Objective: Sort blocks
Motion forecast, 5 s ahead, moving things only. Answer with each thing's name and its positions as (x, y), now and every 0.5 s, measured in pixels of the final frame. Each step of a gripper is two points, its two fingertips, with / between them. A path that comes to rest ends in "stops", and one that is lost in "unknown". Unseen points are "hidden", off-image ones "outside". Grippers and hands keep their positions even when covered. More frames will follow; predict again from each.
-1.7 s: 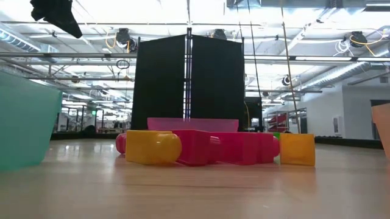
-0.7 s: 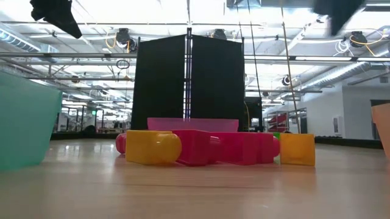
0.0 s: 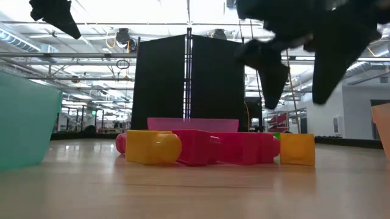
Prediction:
yellow block: (297, 149) (307, 130) (317, 112) hidden hidden hidden hidden hidden hidden hidden hidden
robot's right gripper: (304, 115)/(264, 117) (314, 182)/(276, 171) (303, 171)/(290, 168) (386, 47)/(369, 58) outside outside outside (295, 36)/(296, 47) (250, 93)/(241, 92) (251, 148)/(235, 141) (250, 162)/(244, 159)

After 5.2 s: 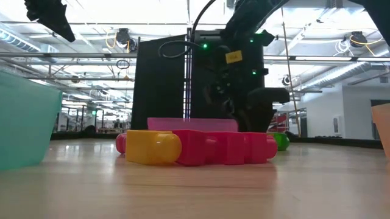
yellow block: hidden (272, 69) (355, 9) hidden hidden hidden hidden hidden hidden hidden hidden
robot's right gripper: (250, 160)/(245, 157) (252, 75)/(251, 81) (387, 6)/(376, 21) outside outside outside outside (265, 49)/(279, 64) (211, 99)/(226, 108) (218, 126)/(231, 129) (219, 142)/(232, 143)

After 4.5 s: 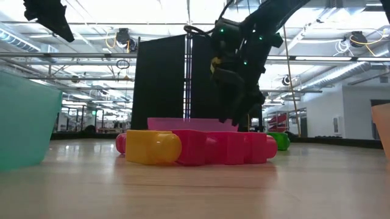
robot's right gripper: (218, 126)/(231, 129) (219, 142)/(232, 143) (222, 144)/(233, 145) (222, 145)/(229, 145) (214, 132)/(220, 131) (219, 134)/(218, 131) (217, 158)/(217, 152) (193, 134)/(196, 130) (180, 129)/(173, 122) (185, 156)/(176, 146) (207, 159)/(205, 153)

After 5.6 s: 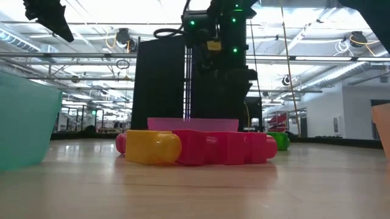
yellow block: hidden hidden hidden hidden hidden hidden hidden hidden (263, 141) (264, 141) (245, 84)
green block: (275, 141) (275, 141) (277, 142) (283, 142) (290, 142) (294, 142) (294, 142) (294, 142) (296, 142) stops
robot's right gripper: (233, 119)/(230, 113) (234, 134)/(232, 131) (238, 141)/(234, 139) (242, 141)/(235, 143) (254, 139)/(242, 139) (233, 116)/(222, 111) (240, 116)/(232, 115) (250, 119)/(234, 121) (259, 152)/(240, 147) (255, 159)/(244, 154) (236, 98)/(231, 100)

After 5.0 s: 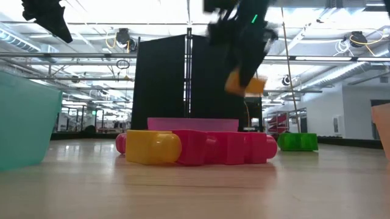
yellow block: (245, 84) (362, 1) hidden hidden hidden hidden hidden hidden hidden hidden hidden
robot's right gripper: (236, 98)/(231, 100) outside/(343, 24) outside outside outside (243, 22)/(250, 47) (180, 93)/(185, 102) (175, 126)/(178, 127) (172, 147)/(176, 146) (189, 156)/(191, 153) (192, 156)/(198, 152)

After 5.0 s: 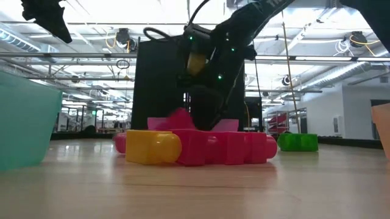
red block: (133, 143) (121, 143) stops
robot's right gripper: (192, 156)/(198, 152) (183, 141)/(193, 142) (161, 108)/(178, 109) (166, 148)/(184, 145) (174, 149)/(180, 148) (199, 105)/(204, 106) (373, 8)/(375, 15) outside outside outside/(373, 12) (226, 39)/(234, 55)

